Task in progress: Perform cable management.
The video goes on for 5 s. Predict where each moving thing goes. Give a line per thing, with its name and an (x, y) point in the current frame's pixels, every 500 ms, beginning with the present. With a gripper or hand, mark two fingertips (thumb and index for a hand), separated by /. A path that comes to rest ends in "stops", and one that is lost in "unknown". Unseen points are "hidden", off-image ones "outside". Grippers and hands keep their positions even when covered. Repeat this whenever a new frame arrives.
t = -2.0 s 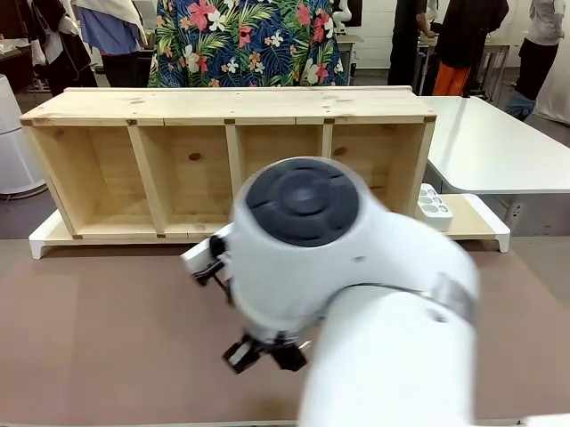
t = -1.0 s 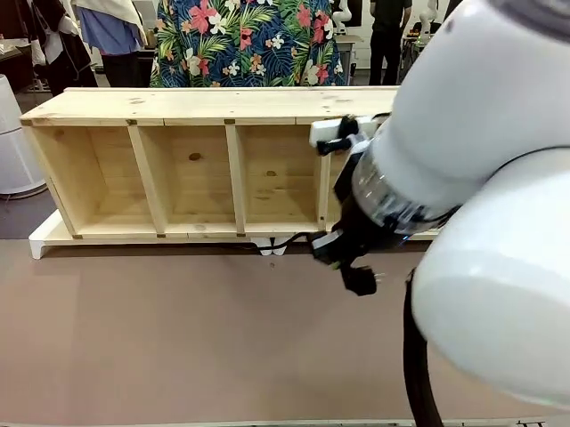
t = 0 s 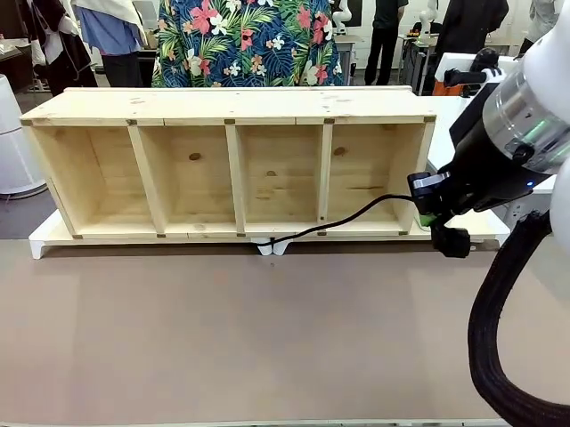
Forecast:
black power cable with plug: (368, 207) (372, 198) (379, 198) (381, 201) (387, 203) (401, 205) (411, 205) (407, 195) (402, 185) (399, 189) (397, 192)
robot's right gripper: (434, 220)/(424, 221) (444, 199)/(435, 199) (462, 198)/(453, 197) (463, 199)/(454, 198) (464, 199)/(456, 198) (518, 207)/(509, 205) (547, 177)/(538, 176) (532, 137)/(524, 136) (499, 125)/(491, 124) (478, 127)/(471, 127) (476, 131)/(469, 131)

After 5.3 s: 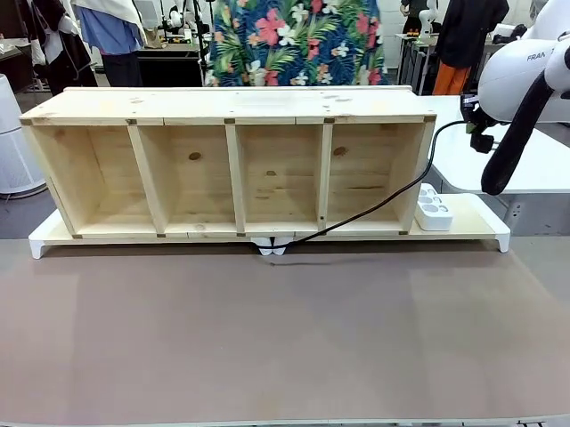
black power cable with plug: (397, 192) (397, 192) (397, 192) (397, 193) (397, 193) (397, 195) (396, 201) (397, 211) (399, 220) (405, 221) (411, 222)
human hand: outside outside (463, 128)/(444, 144) (463, 125)/(452, 138) (464, 125)/(460, 135) (465, 127)/(460, 137) (470, 129)/(463, 140) (478, 132)/(470, 145) (485, 135)/(477, 150) (494, 144)/(488, 160) (502, 152)/(499, 170)
robot's right gripper: (476, 132)/(469, 131) (476, 132)/(469, 131) (476, 132)/(469, 131) (476, 132)/(469, 131) (476, 132)/(469, 132) (485, 133)/(461, 131) (496, 132)/(454, 128) stops

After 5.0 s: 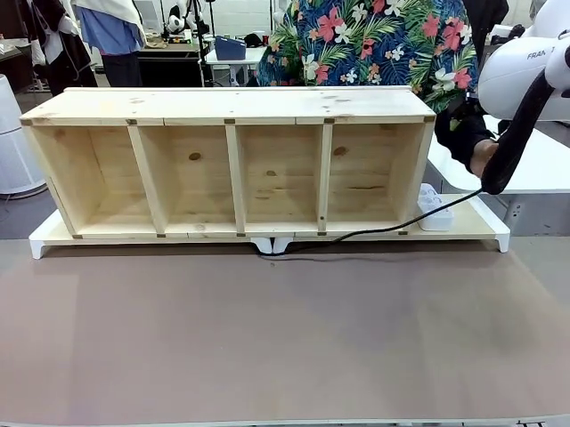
black power cable with plug: (411, 222) (408, 231) (397, 255) (388, 272) (398, 277) (440, 286) (424, 286) (420, 298) (419, 306) (418, 311) (418, 313)
human hand: (502, 152)/(499, 170) (502, 142)/(497, 161) (476, 145)/(478, 157) (453, 148)/(443, 153) (471, 150)/(467, 155) (527, 165)/(534, 175) (472, 140)/(477, 155) (452, 150)/(442, 147) (443, 167)/(433, 159) (433, 184)/(427, 175) (434, 192)/(425, 183)

